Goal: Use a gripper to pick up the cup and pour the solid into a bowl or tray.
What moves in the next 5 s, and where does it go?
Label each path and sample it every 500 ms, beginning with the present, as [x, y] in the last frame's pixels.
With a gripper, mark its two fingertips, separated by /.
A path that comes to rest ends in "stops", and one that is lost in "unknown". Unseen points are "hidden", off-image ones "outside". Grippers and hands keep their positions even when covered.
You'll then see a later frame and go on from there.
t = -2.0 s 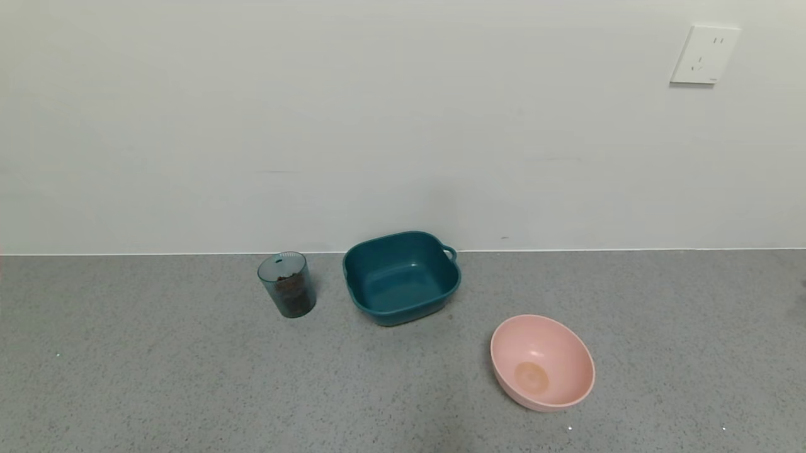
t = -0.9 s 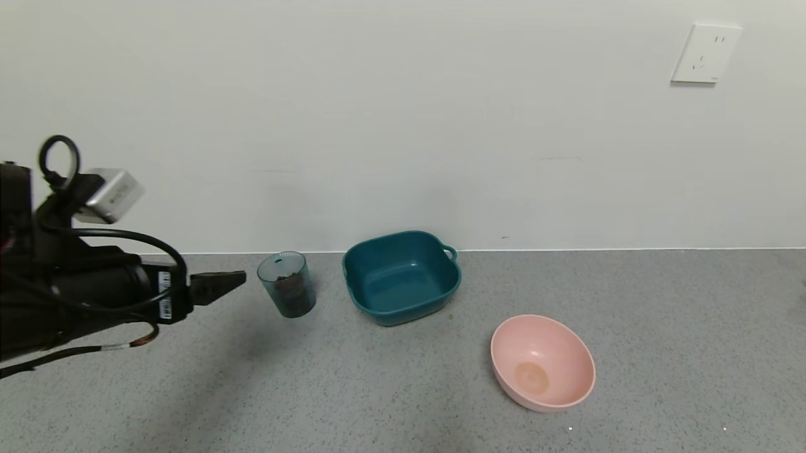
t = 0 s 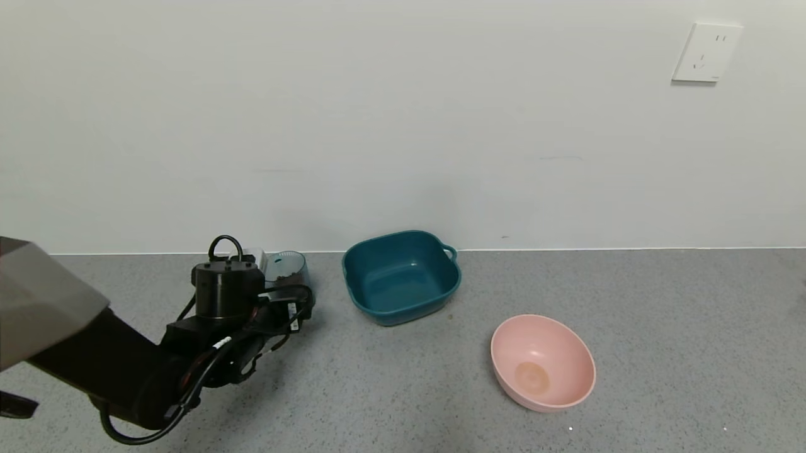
translucent teal cup: [288, 284] [289, 284] [291, 282] [292, 280] [292, 278] [291, 275] [290, 269] [294, 247] [311, 221] [331, 211] [344, 211]
robot's left gripper: [245, 304]/[304, 298] [260, 303]/[313, 296] [270, 295]/[320, 287] [269, 287]/[318, 279] [271, 285]/[316, 277] [273, 283]/[310, 277] [271, 281]/[309, 275] [268, 257]/[308, 256] [284, 218]/[325, 228] [308, 205]/[345, 226] [318, 197]/[347, 225]

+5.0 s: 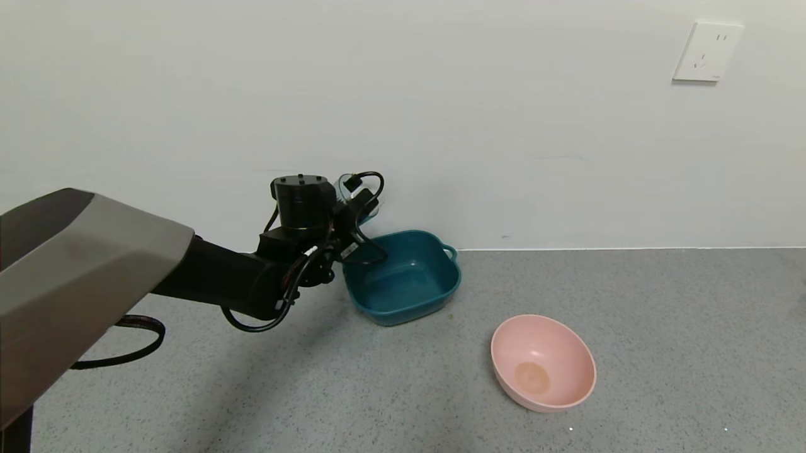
translucent teal cup: [344, 211] [346, 214] [349, 215] [353, 220] [357, 223] [358, 227] [361, 229] stops
brown coffee beans: hidden hidden hidden [350, 230] [360, 237] [377, 265] [391, 283] [398, 290] stops
robot's left gripper: [318, 197]/[347, 225] [321, 196]/[340, 230] [326, 195]/[337, 232] [331, 195]/[334, 233] [338, 197]/[337, 235] [337, 199]/[335, 237] [337, 201]/[332, 239] [338, 202]/[331, 240] [338, 203]/[331, 241] [339, 206]/[332, 244] [337, 210]/[339, 248]

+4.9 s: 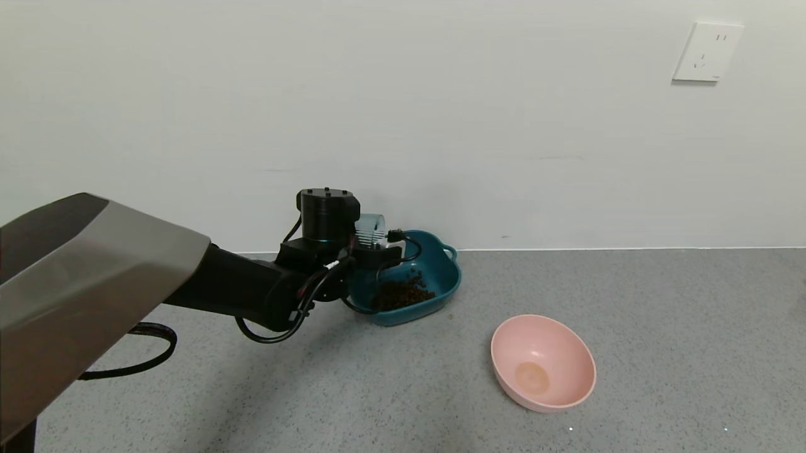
translucent teal cup: [361, 234] [351, 236] [342, 237] [303, 229] [270, 231] [267, 244] [271, 252] [274, 260] [277, 269] stops
robot's left gripper: [339, 209]/[337, 247] [335, 213]/[348, 250] [321, 222]/[351, 251] [281, 227]/[322, 244] [245, 229]/[288, 240] [253, 250]/[293, 257] [254, 255]/[291, 260] [263, 268]/[298, 271] [266, 273]/[303, 275] [263, 273]/[305, 276] [255, 271]/[301, 273]

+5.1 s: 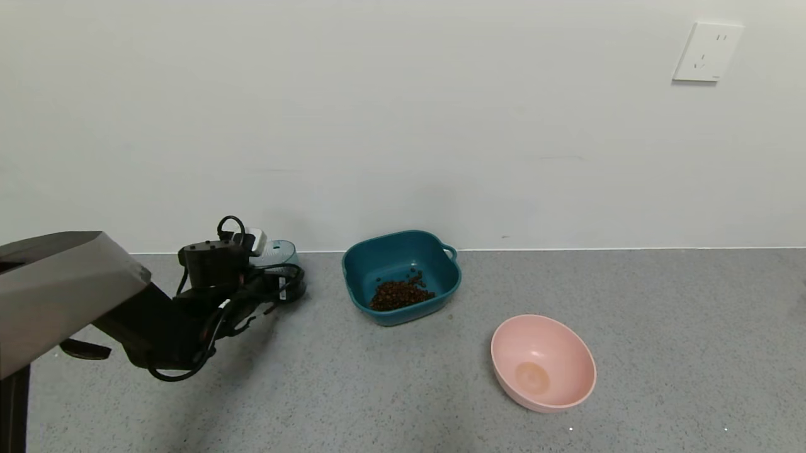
robot's left gripper: [251, 268]/[298, 271] [220, 255]/[276, 258] [172, 231]/[241, 236] [104, 257]/[189, 270] [2, 333]/[98, 362] outside outside outside outside outside outside

